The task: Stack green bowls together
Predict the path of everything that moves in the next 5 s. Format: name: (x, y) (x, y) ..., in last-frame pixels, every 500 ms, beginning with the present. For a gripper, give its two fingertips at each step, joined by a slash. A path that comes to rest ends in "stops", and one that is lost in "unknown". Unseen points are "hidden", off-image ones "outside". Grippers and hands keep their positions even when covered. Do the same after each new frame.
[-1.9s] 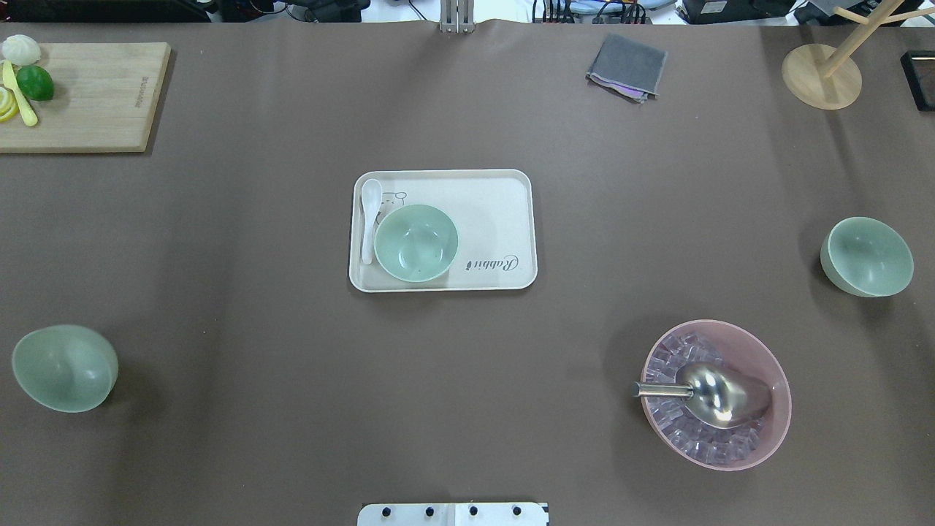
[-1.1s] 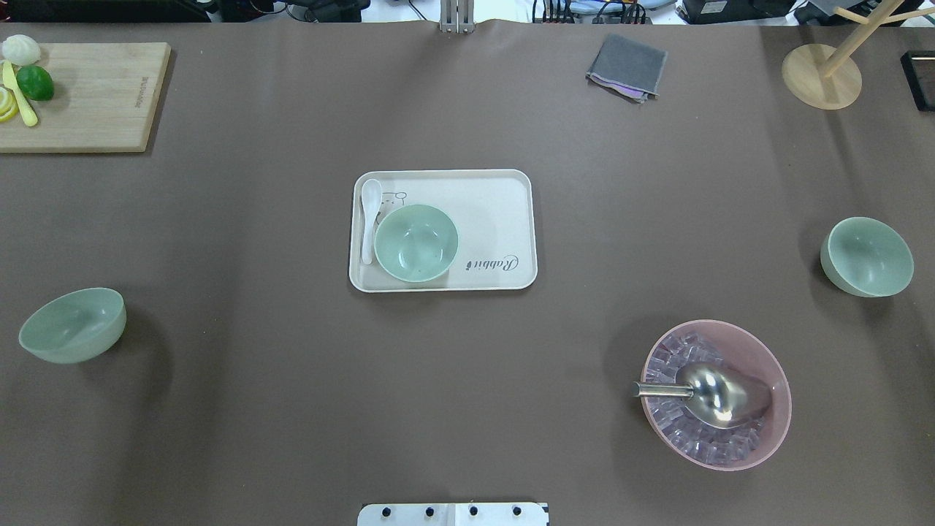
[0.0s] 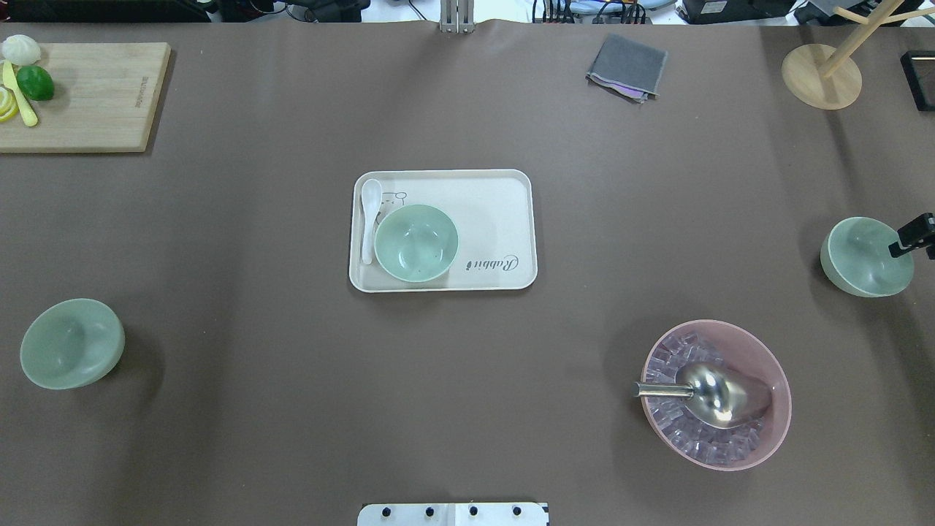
pale green bowl: (866, 257) (837, 238) (733, 223) (579, 211) (438, 202) (418, 222) (415, 238) stops
pale green bowl: (72, 343) (71, 344) (70, 345) (70, 345) (70, 345) (70, 345) (70, 345) (70, 345) (74, 345) (78, 346) (97, 338)
robot's left gripper: outside outside outside outside outside outside outside outside outside/(39, 340) (28, 343)/(60, 345) (60, 338)/(62, 338)
robot's right gripper: (891, 251)/(934, 253) (879, 243)/(881, 243) (765, 209)/(767, 210) (563, 208)/(565, 209) (479, 227)/(481, 228) (458, 243)/(461, 245) (444, 229)/(471, 248) (567, 174)/(616, 210) (690, 178)/(741, 205) (710, 187)/(762, 213) (717, 191)/(770, 215)

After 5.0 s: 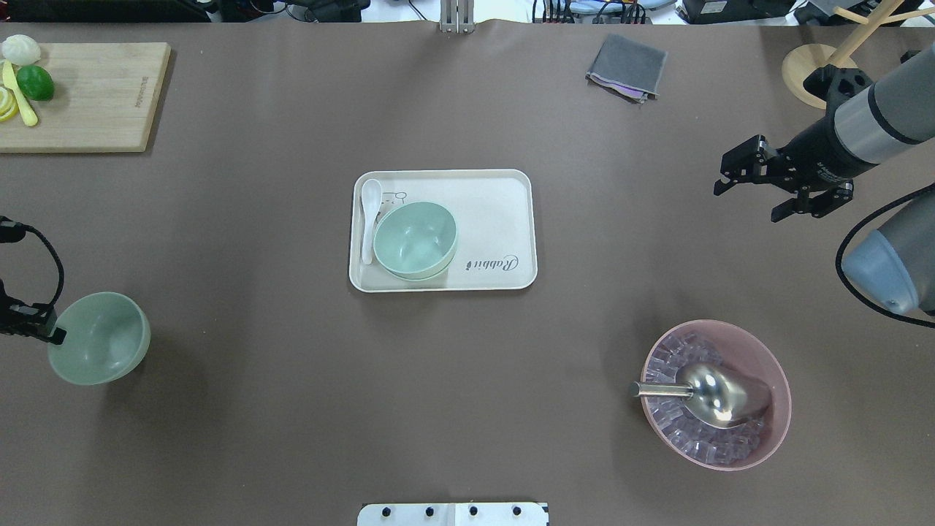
pale green bowl: (98, 338) (236, 285) (324, 249) (405, 214) (411, 228) stops
robot's left gripper: (61, 337)/(63, 337) (189, 295)/(191, 295) (339, 254)/(341, 253) (369, 230)/(371, 229) (364, 229)/(381, 222) (311, 236)/(361, 219) (105, 242)/(161, 248) outside outside outside outside
robot's right gripper: (718, 191)/(770, 215) (779, 198)/(833, 215) (852, 210)/(906, 218) (880, 217)/(933, 222) (884, 217)/outside (890, 220)/outside (922, 232)/outside outside outside outside outside

